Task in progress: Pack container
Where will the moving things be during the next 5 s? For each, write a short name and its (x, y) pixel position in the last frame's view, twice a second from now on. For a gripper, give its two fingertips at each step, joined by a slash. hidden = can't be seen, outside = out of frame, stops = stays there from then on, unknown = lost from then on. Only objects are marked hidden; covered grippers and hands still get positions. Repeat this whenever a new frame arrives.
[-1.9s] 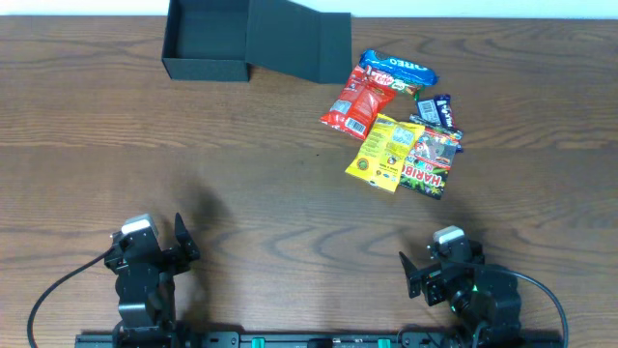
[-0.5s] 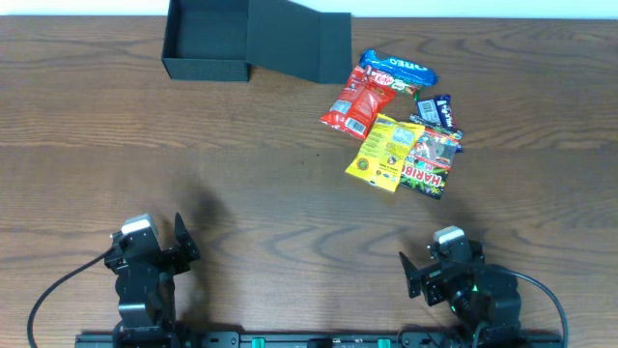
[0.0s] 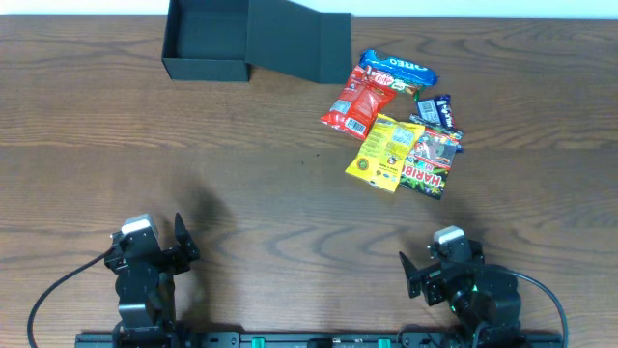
black box with hinged lid: (253, 41) (253, 41) (253, 41) (253, 41) (253, 41) (252, 41) (244, 54) (235, 80) (228, 92) stops
robot's left gripper: (128, 230)/(176, 217) (145, 226)/(191, 216) (190, 228)/(231, 232) (159, 149)/(209, 153) (169, 33)/(213, 44) (184, 41)/(222, 51) (168, 68)/(206, 74) (159, 112)/(197, 113) (161, 132)/(199, 130) (133, 54)/(182, 62) (122, 69)/(171, 76)

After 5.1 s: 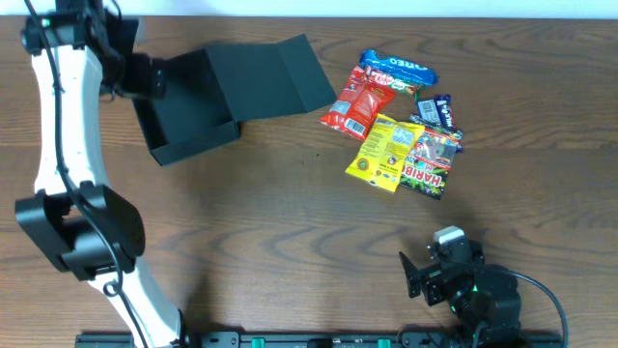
black box with hinged lid: (227, 94) (227, 94) (227, 94) (227, 94) (218, 92) (222, 97) (226, 102) (233, 106) (252, 110) (260, 111) (260, 111)
robot's left gripper: (114, 84)/(163, 86) (115, 118)/(158, 110) (122, 103)/(146, 95) (138, 114)/(144, 112) (144, 135)/(144, 134) (147, 159)/(147, 159) (185, 180)/(186, 179) (234, 177)/(234, 176) (250, 191)/(259, 155) (229, 167)/(257, 129) (181, 114)/(227, 126)

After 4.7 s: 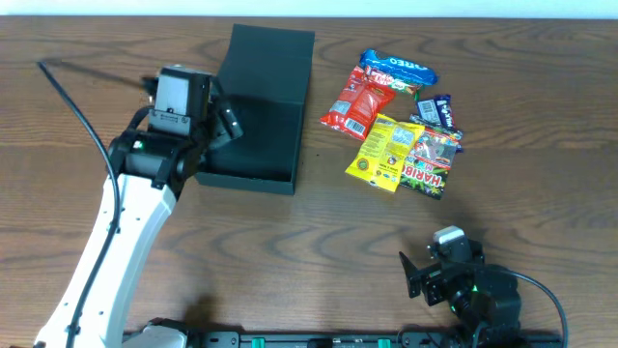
robot's left gripper: (179, 132)/(226, 112) (184, 124)/(222, 140) (200, 139)/(216, 145) (210, 148)/(214, 150) (217, 155)/(218, 155) (213, 159)/(228, 160) (195, 117)/(242, 119) (178, 117)/(230, 122) (178, 121)/(230, 126) (183, 91)/(234, 101) (182, 82)/(231, 91)
robot's right gripper: (402, 254)/(446, 235) (402, 254)/(446, 235) (402, 254)/(446, 235) (402, 254)/(446, 235) (402, 254)/(446, 235) (402, 254)/(446, 235) (402, 254)/(446, 235) (401, 249)/(446, 229) (402, 220)/(425, 225) (408, 166)/(436, 184) (388, 128)/(424, 142)

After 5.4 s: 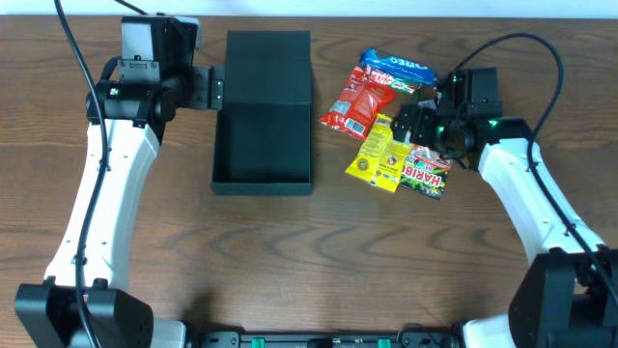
black box with hinged lid: (265, 114) (265, 114) (265, 114) (265, 114) (265, 114) (265, 114) (265, 114) (265, 114) (265, 114) (271, 113) (278, 113)
Haribo candy bag: (428, 160) (428, 160) (426, 160) (419, 158) (420, 141) (381, 100) (276, 118) (250, 144) (250, 143) (271, 146) (294, 149)
yellow snack bag: (385, 153) (385, 153) (384, 153) (380, 153) (373, 154) stops
robot's left gripper: (169, 69)/(220, 77) (172, 65)/(222, 73) (172, 65)/(222, 73) (172, 65)/(222, 73) (172, 65)/(222, 73) (155, 65)/(206, 71) (102, 72)/(154, 69) (97, 73)/(149, 69) (97, 73)/(149, 69) (100, 72)/(152, 69) (104, 79)/(156, 76)
robot's right gripper: (394, 124)/(434, 136) (430, 139)/(471, 155) (421, 153)/(456, 166) (430, 157)/(433, 159) (435, 140)/(435, 140) (397, 82)/(397, 82) (272, 118)/(272, 118) (253, 145)/(253, 145) (251, 141)/(251, 141) (254, 138)/(276, 135) (266, 116)/(291, 121)

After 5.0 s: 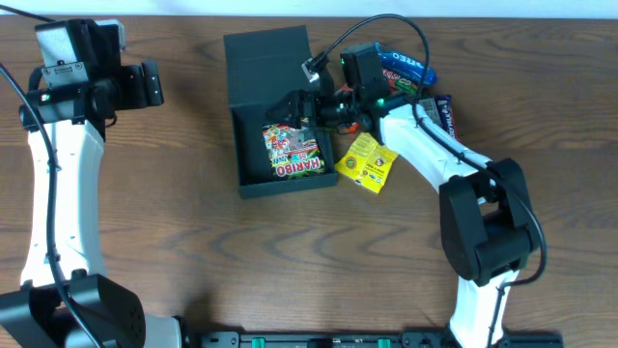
Haribo candy bag: (294, 149) (294, 149) (294, 149) (294, 149) (294, 150) (295, 151) (295, 152) (295, 153) (295, 153) (301, 152) (306, 152)
robot's left gripper: (104, 79)/(156, 76) (180, 103)/(201, 102) (209, 118)/(210, 118) (224, 120)/(225, 119) (235, 116)/(236, 116) (234, 116)/(235, 116) (233, 117)/(234, 117) (217, 120)/(218, 119) stops
robot's right gripper: (266, 116)/(291, 121) (283, 130)/(287, 129) (332, 124)/(332, 124) (351, 139)/(351, 139) (337, 165)/(337, 165) (332, 173)/(332, 173) (337, 120)/(337, 120) (282, 128)/(282, 128) (280, 145)/(280, 145) (294, 151)/(294, 151) (297, 137)/(297, 137)

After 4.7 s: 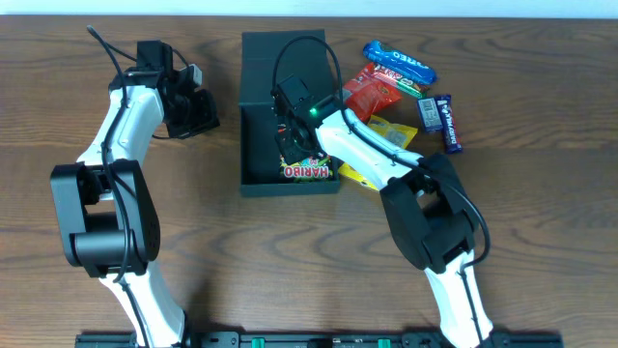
yellow snack bag: (378, 154) (378, 154) (378, 154) (378, 154) (378, 154) (373, 122) (323, 82) (274, 134) (268, 147) stops
robot's left gripper: (217, 120)/(217, 120) (216, 120)/(217, 120) (216, 120)/(217, 120) (216, 120)/(217, 119) (216, 120)/(217, 120) (216, 120)/(217, 120) (212, 120)/(213, 119) (173, 115)/(174, 114) stops
robot's right gripper: (296, 151)/(296, 151) (297, 106)/(297, 106) (422, 86)/(422, 86) (389, 143)/(416, 150) (374, 146)/(401, 154) (384, 151)/(384, 151) (332, 82)/(332, 82) (280, 131)/(280, 130) (275, 144)/(275, 144) (275, 146)/(275, 145) (264, 146)/(290, 139)

